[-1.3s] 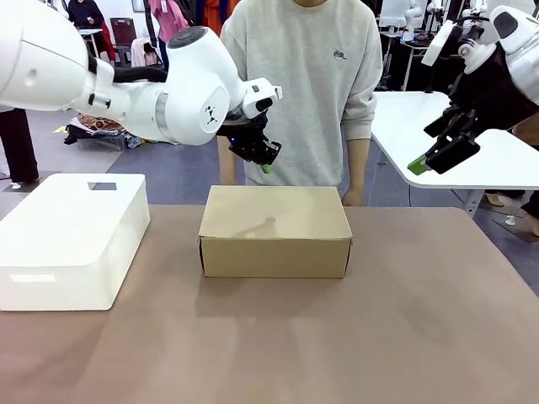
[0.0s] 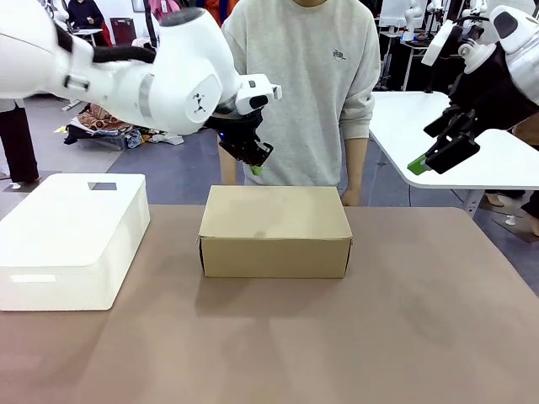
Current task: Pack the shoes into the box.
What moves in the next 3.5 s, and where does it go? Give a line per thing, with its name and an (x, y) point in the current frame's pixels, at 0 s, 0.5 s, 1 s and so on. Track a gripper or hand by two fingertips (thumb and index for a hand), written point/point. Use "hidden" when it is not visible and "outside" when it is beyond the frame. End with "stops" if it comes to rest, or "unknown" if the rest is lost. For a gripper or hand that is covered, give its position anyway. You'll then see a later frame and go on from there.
brown cardboard shoe box: (275, 231) (275, 231) (275, 231) (310, 213) (397, 165) (448, 134) (444, 142) (443, 144)
hand on the left: (237, 200)/(232, 210) (239, 171)/(237, 185) (228, 162)/(225, 180) (258, 178)/(249, 197) (357, 148)/(359, 172) (426, 129)/(432, 152) (430, 135)/(433, 154) (369, 142)/(365, 154)
hand on the right: (342, 203)/(347, 211) (341, 182)/(347, 195) (339, 172)/(349, 193) (350, 172)/(361, 192) (392, 125)/(397, 141) (410, 99)/(412, 114) (402, 104)/(402, 123) (397, 112)/(396, 126)
robot's left gripper: (258, 172)/(258, 172) (226, 175)/(217, 170) (193, 183)/(176, 164) (183, 163)/(167, 139) stops

